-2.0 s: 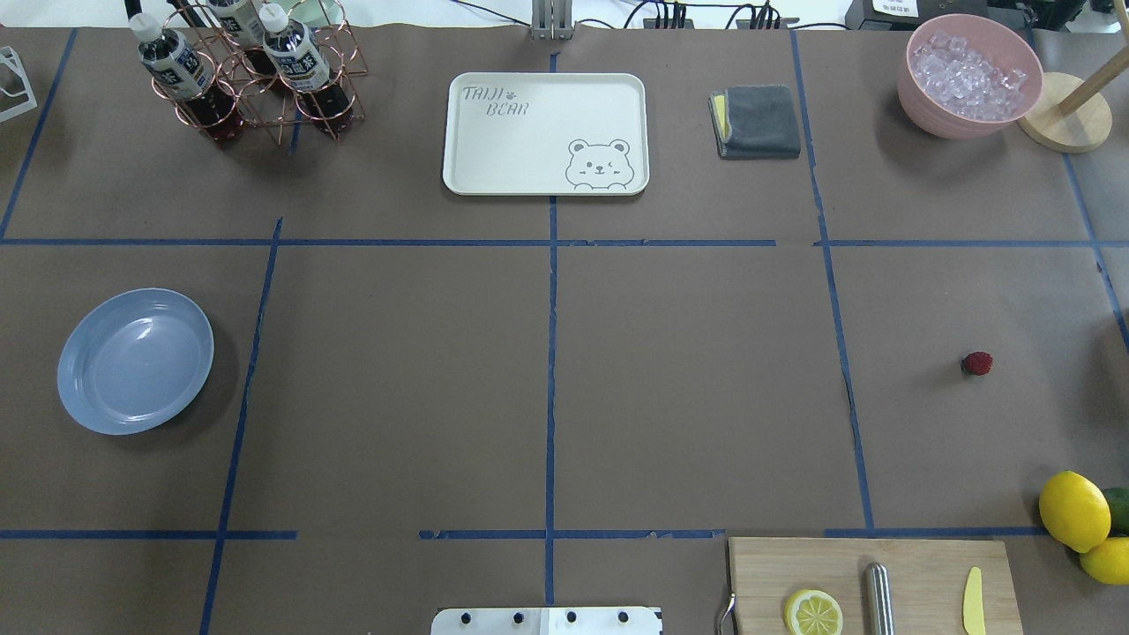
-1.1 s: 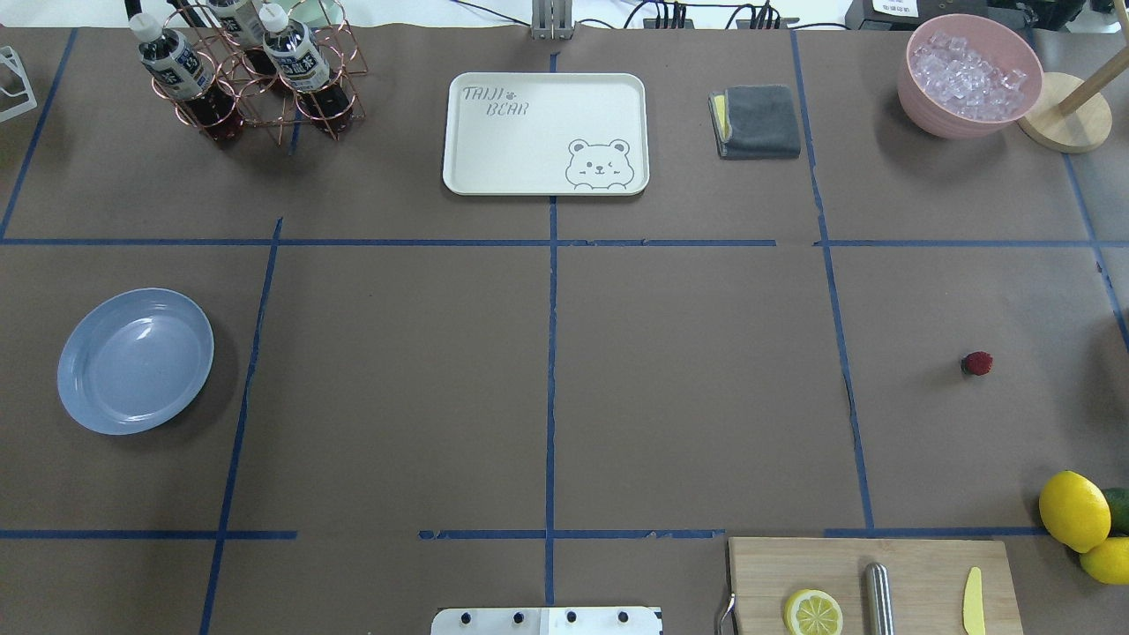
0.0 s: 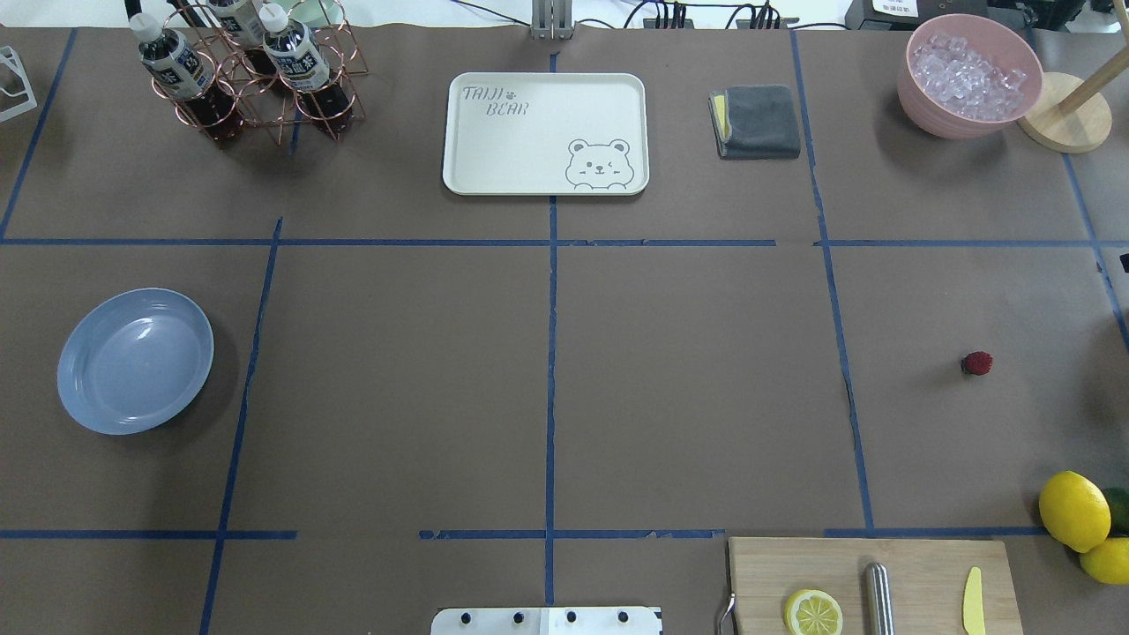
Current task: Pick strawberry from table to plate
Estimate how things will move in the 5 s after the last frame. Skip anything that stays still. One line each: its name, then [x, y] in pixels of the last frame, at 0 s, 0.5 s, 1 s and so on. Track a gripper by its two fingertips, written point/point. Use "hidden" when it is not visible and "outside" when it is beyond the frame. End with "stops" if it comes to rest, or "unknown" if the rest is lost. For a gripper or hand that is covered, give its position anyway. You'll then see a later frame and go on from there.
blue plate: [136, 362] [136, 362] [136, 362] [136, 362] [149, 372] [219, 339] [370, 305] [528, 332] [549, 359] stops
robot's left gripper: outside outside [10, 315]/[41, 322] [57, 347]/[86, 353] [87, 358]/[94, 360] [140, 344]/[142, 344] [300, 290]/[303, 290] [458, 322]/[461, 322] [482, 347]/[485, 347] [487, 350]/[490, 350] [478, 348]/[494, 349]

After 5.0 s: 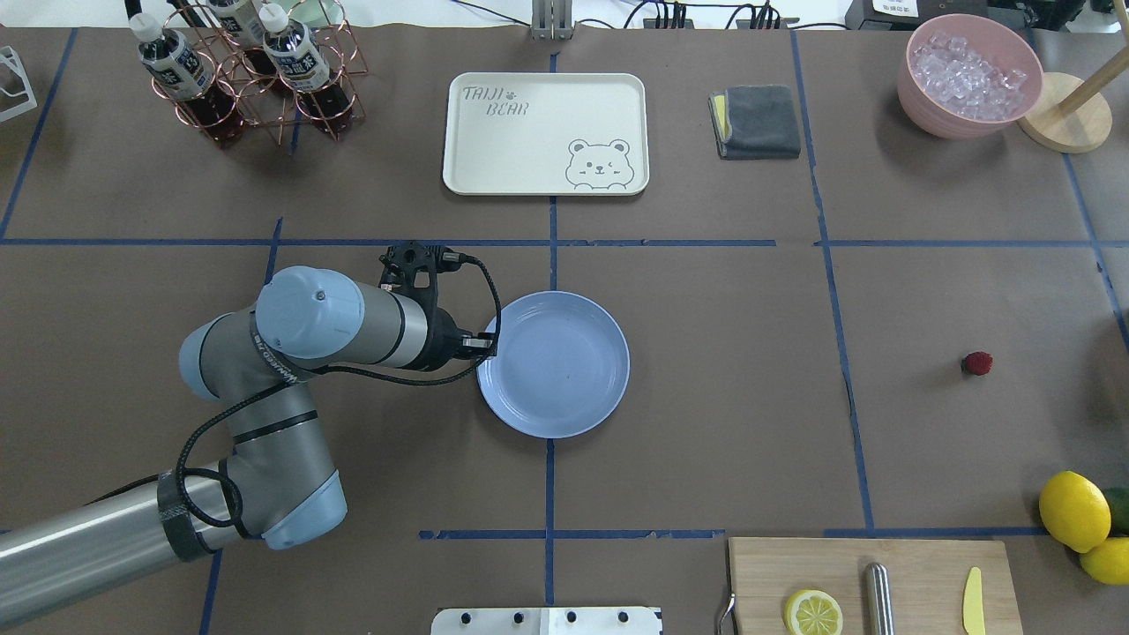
red strawberry: [977, 363] [977, 363] [977, 363] [977, 363] [977, 363] [977, 363] hidden hidden hidden [838, 325] hidden
robot's left gripper: [478, 347]/[494, 348] [375, 278]/[431, 291] [144, 185]/[199, 216] outside outside outside outside outside outside outside outside
robot's right gripper: [1127, 281]/outside [1109, 257]/outside [1091, 238]/outside [1049, 263]/[1102, 246] [1013, 285]/[1072, 268] [963, 326]/[1024, 314] [954, 357]/[1009, 344] [959, 361]/[991, 353] [938, 349]/[958, 344] [774, 316]/[797, 315] [590, 329]/[614, 331]

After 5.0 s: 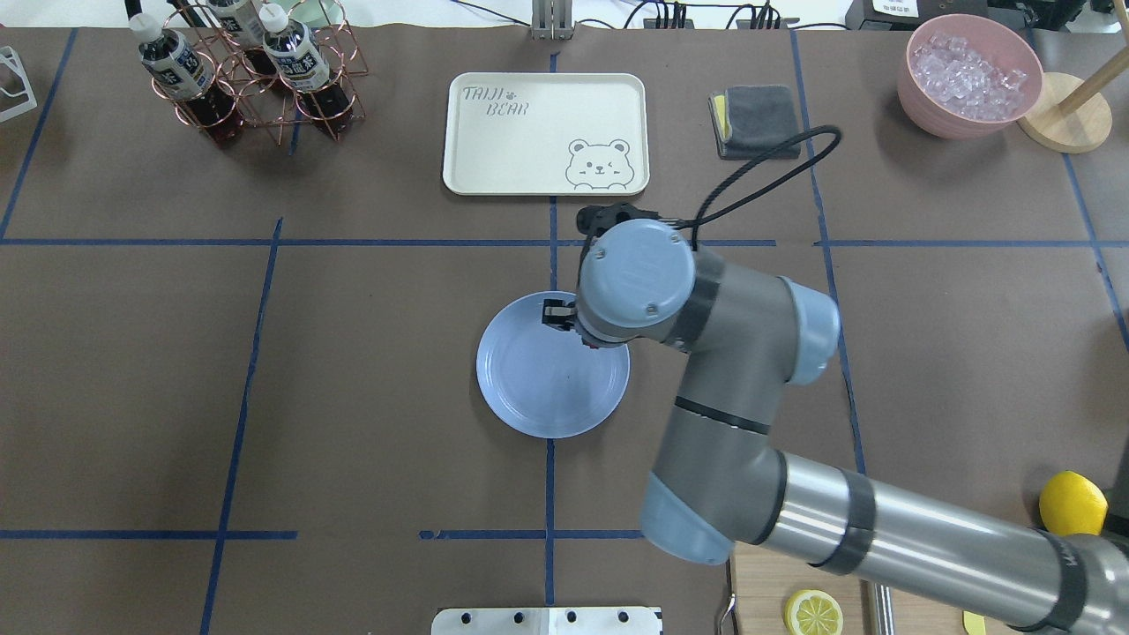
robot's right gripper: [587, 330]/[612, 332] [532, 355]/[555, 358] [535, 356]/[558, 358] [536, 356]/[564, 358] [528, 328]/[593, 330] [676, 228]/[744, 221] [966, 188]/[1032, 164] outside outside stops

